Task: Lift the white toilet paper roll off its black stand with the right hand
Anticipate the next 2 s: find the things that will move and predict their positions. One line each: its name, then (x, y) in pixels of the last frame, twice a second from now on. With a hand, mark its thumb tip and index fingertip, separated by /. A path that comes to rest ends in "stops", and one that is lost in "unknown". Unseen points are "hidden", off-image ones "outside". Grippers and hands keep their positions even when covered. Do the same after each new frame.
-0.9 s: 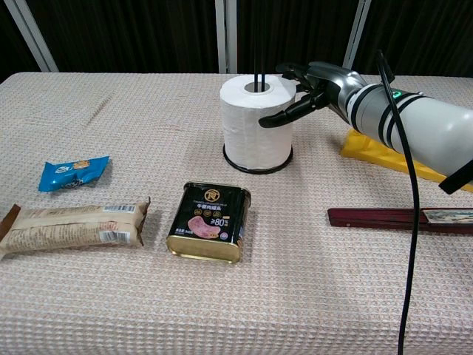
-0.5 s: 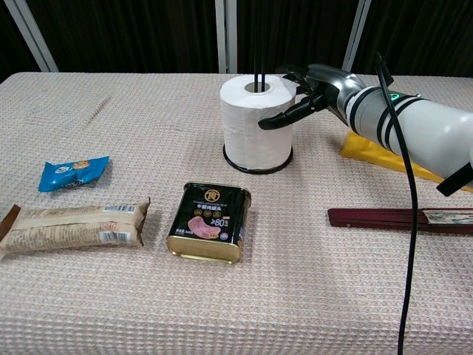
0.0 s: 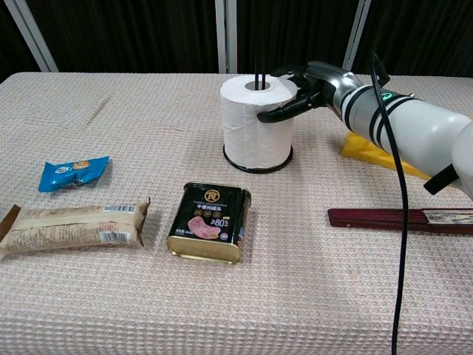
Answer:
white toilet paper roll: (258, 121) (246, 82) hidden (324, 10) (337, 92)
black wire stand: (259, 104) (246, 103) (235, 106) stops
right robot hand: (258, 116)/(271, 75) (247, 74)/(262, 32) outside outside (353, 136)/(350, 78)

